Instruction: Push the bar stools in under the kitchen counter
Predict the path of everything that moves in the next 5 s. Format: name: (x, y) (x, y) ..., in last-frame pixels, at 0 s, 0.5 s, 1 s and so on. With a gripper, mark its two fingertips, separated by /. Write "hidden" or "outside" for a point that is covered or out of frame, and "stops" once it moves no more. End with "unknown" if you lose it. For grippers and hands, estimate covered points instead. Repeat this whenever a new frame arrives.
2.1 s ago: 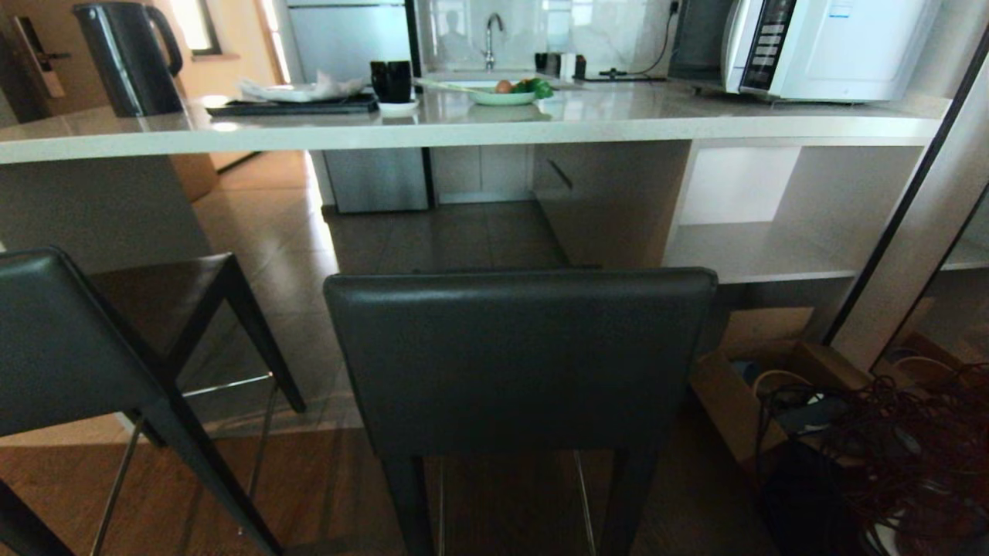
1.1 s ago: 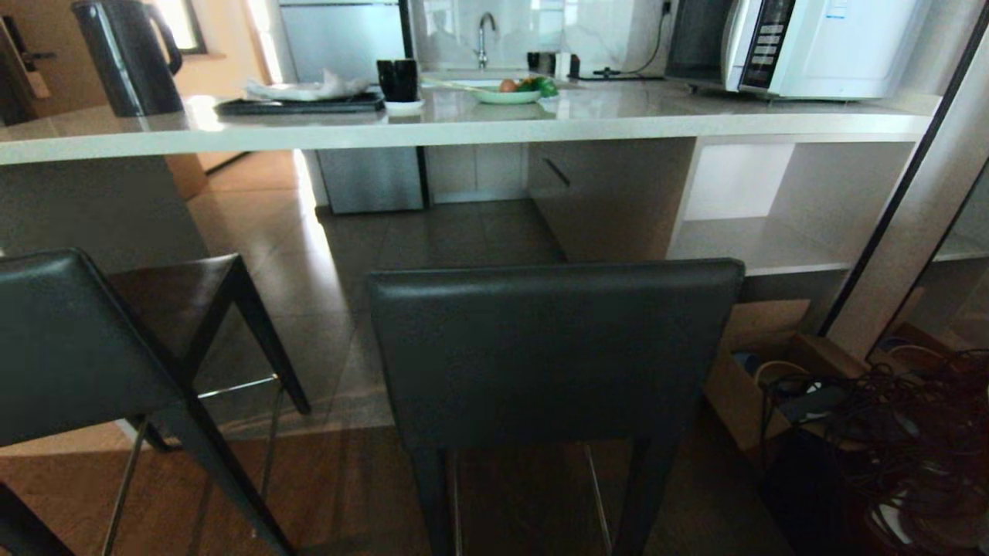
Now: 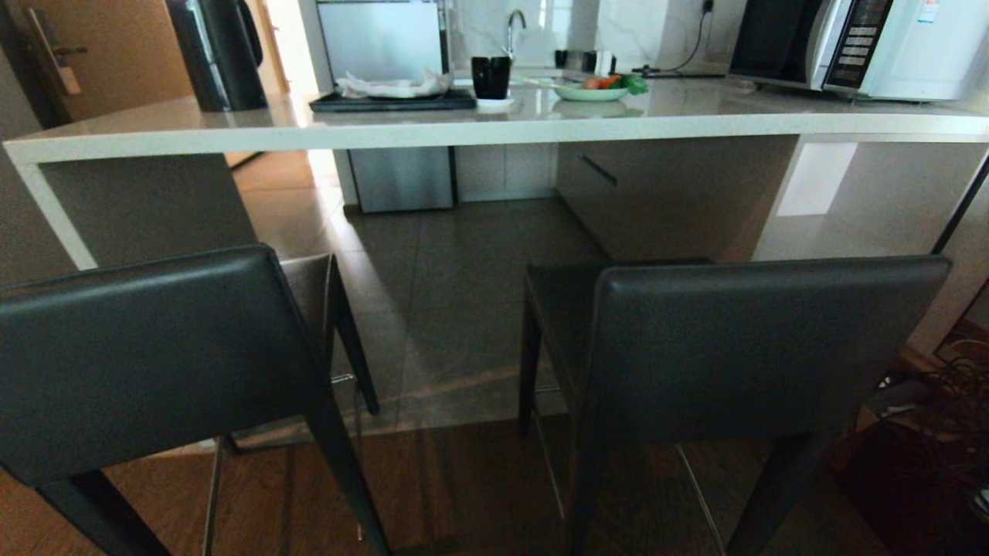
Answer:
black leather bar stool: (179, 371) (214, 376) (270, 380) (345, 384) (392, 386) (389, 386) (389, 386) (389, 386) (389, 386) (391, 383) (398, 373)
black leather bar stool: (720, 380) (769, 380) (807, 380) (831, 379) (840, 377) stops
robot's left gripper: outside outside outside outside outside outside (101, 372)/(105, 371) (142, 373)/(146, 372) (193, 364)/(196, 363) (222, 355)/(225, 354) (250, 322)/(253, 322)
robot's right gripper: outside outside outside outside outside outside (805, 307)/(806, 306) (644, 236)/(645, 236) (586, 237)/(587, 237) (550, 249)/(551, 249) (534, 259)/(535, 258)

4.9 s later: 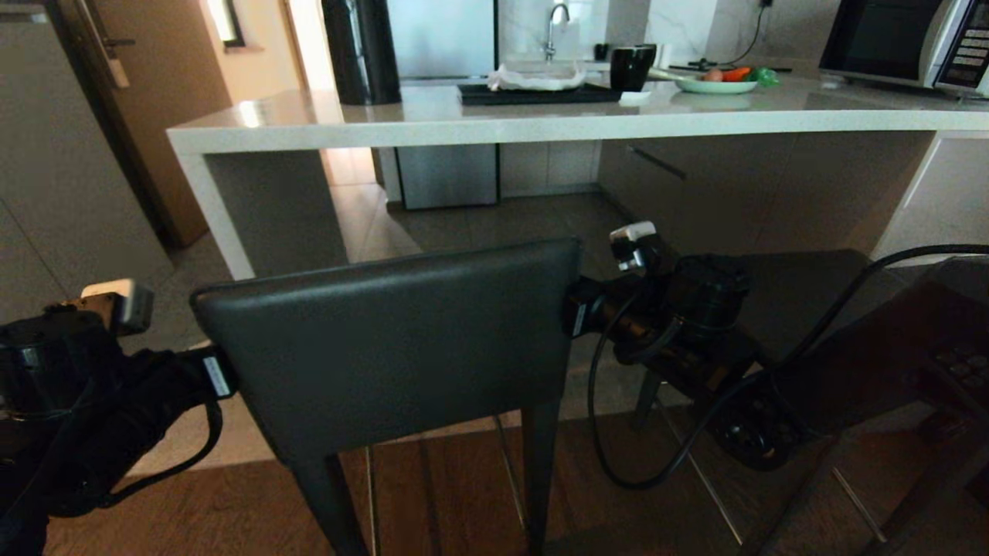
black leather bar stool: (838, 375) (838, 375) (838, 375) (838, 375) (838, 375) (843, 388) (851, 407) (861, 432) (868, 445) stops
robot's left gripper: (244, 328)/(246, 327) (261, 311)/(263, 310) (263, 313)/(265, 313) (262, 313)/(265, 313) (264, 310)/(266, 310) (263, 313)/(266, 312) (265, 324)/(267, 323) (267, 321)/(269, 321) (267, 318)/(269, 317) (265, 318)/(268, 318) (236, 316)/(239, 316)
robot's right gripper: (541, 255)/(542, 255) (531, 258)/(532, 257) (535, 254)/(536, 254) (550, 244)/(552, 243) (555, 235)/(556, 235) (552, 237)/(554, 237) (553, 238)/(554, 238) (547, 242)/(548, 241) (547, 240)/(548, 239) (547, 241)/(549, 241) (575, 233)/(576, 233)

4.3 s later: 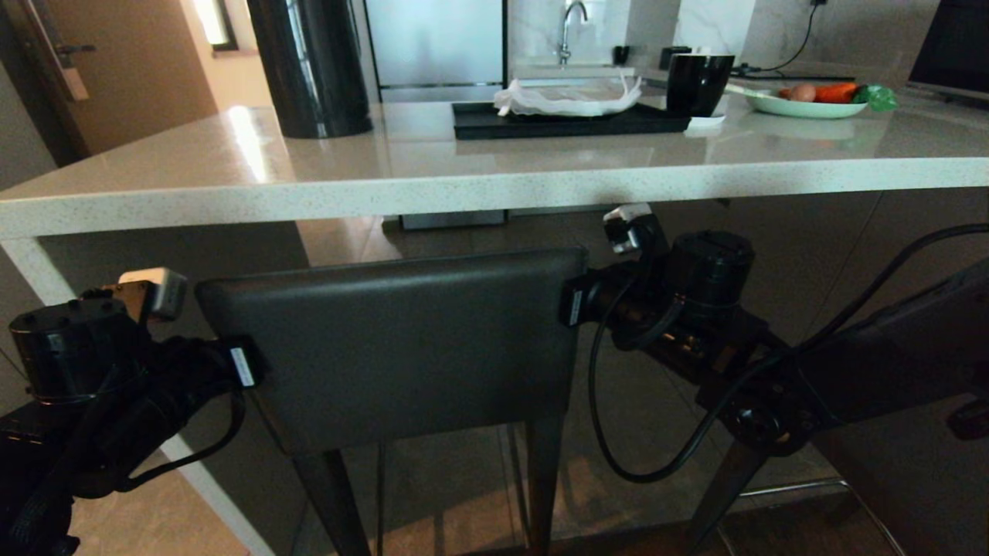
robot's left gripper: (267, 318)/(269, 317) (245, 314)/(247, 313) (221, 318)/(224, 317) (189, 357)/(192, 357) (134, 422)/(137, 422) outside outside outside outside stops
robot's right gripper: (547, 241)/(548, 241) (564, 233)/(565, 233) (611, 233)/(612, 233) (677, 225)/(678, 224) (839, 251)/(840, 251) outside outside outside outside stops

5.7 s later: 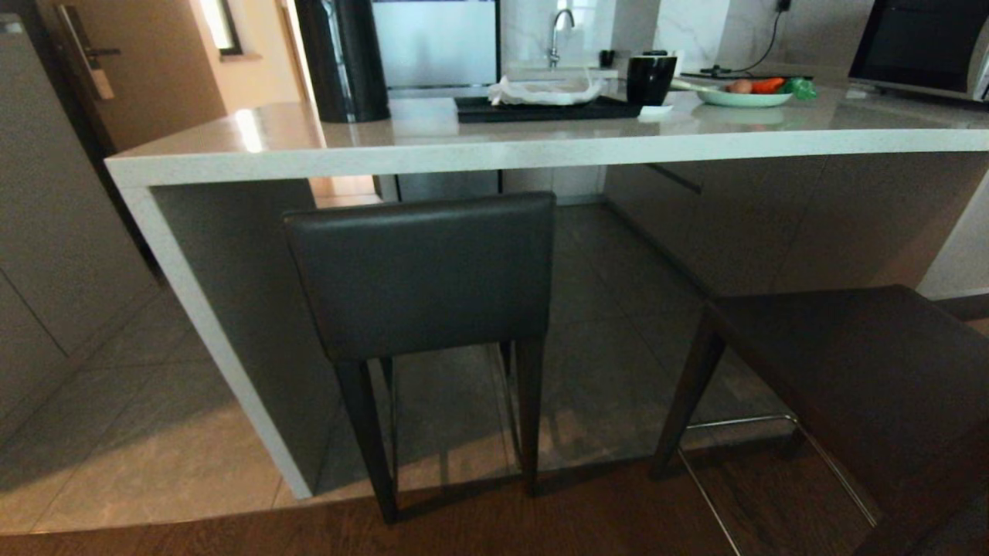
black leather bar stool: (428, 321) (434, 293) (434, 292) (434, 292) (392, 293) (342, 291) (301, 290) (261, 290) (222, 290) (176, 289) (160, 289)
black leather bar stool: (853, 408) (844, 392) (842, 391) (842, 391) (822, 391) (798, 391) (749, 392) (695, 394) (641, 395) (548, 395) (495, 393)

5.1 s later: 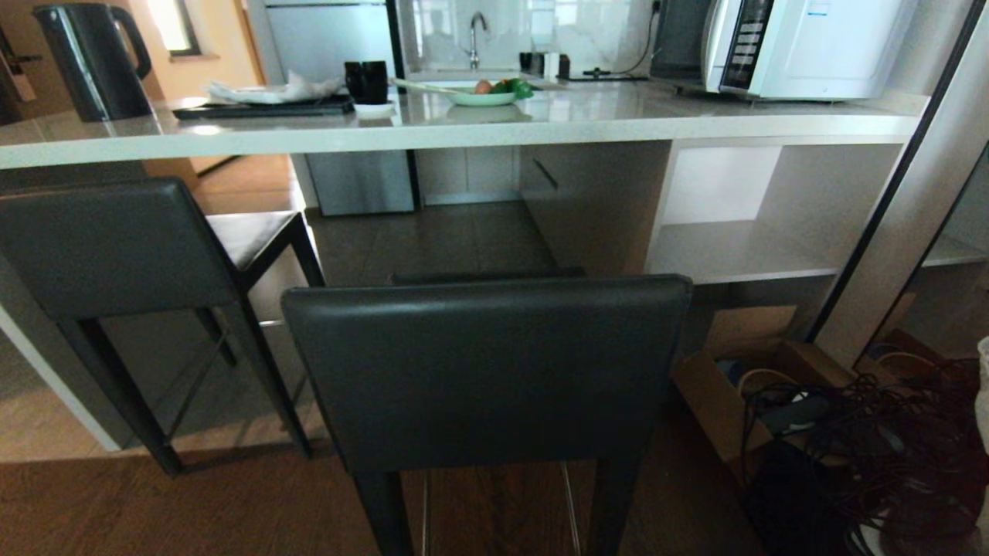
black leather bar stool: (158, 289) (158, 289) (158, 289) (158, 289) (158, 289) (158, 289) (158, 289) (158, 289) (158, 289) (145, 299) (124, 332)
robot's left gripper: outside outside (23, 478)/(27, 478) (175, 314)/(178, 314) (258, 309)/(260, 309) (279, 315)/(281, 316) (301, 320)/(303, 321) (319, 315)/(322, 316) stops
robot's right gripper: outside outside outside (904, 286)/(906, 286) (768, 264)/(770, 263) (694, 287)/(696, 287) (665, 282)/(666, 282) (654, 285)/(655, 285) (651, 284)/(652, 284) (648, 281)/(649, 280) (646, 278)/(647, 277)

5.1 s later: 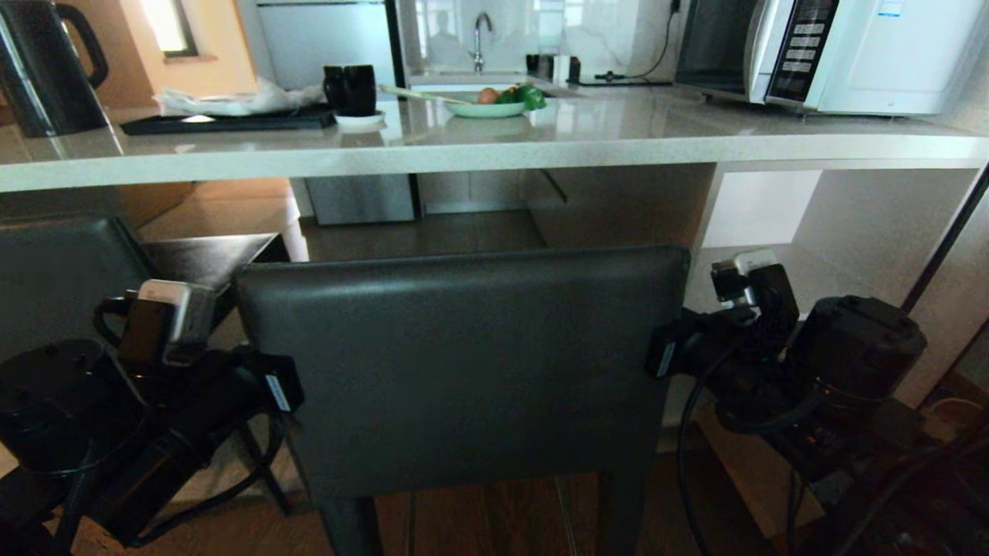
black leather bar stool: (117, 343) (113, 352) (115, 345) (119, 334) (125, 324) (141, 304) stops
black leather bar stool: (468, 386) (466, 381) (468, 387) (470, 393) (471, 396) (471, 406) (471, 408) (493, 403) (485, 400) (466, 393) (467, 388)
robot's left gripper: (320, 317)/(322, 317) (321, 317)/(323, 318) (325, 320)/(327, 321) (326, 321)/(329, 322) (327, 322)/(330, 322) (326, 323)/(328, 324) (327, 348)/(330, 348) (368, 334)/(371, 335) (357, 342)/(360, 342) (343, 332)/(346, 332) (339, 321)/(341, 321)
robot's right gripper: (645, 279)/(646, 278) (637, 293)/(638, 293) (637, 291)/(639, 291) (636, 287)/(638, 287) (636, 291)/(637, 290) (636, 290)/(637, 290) (628, 301)/(629, 301) (623, 324)/(624, 323) (603, 307)/(605, 306) (590, 299)/(591, 298) (593, 301)/(594, 300)

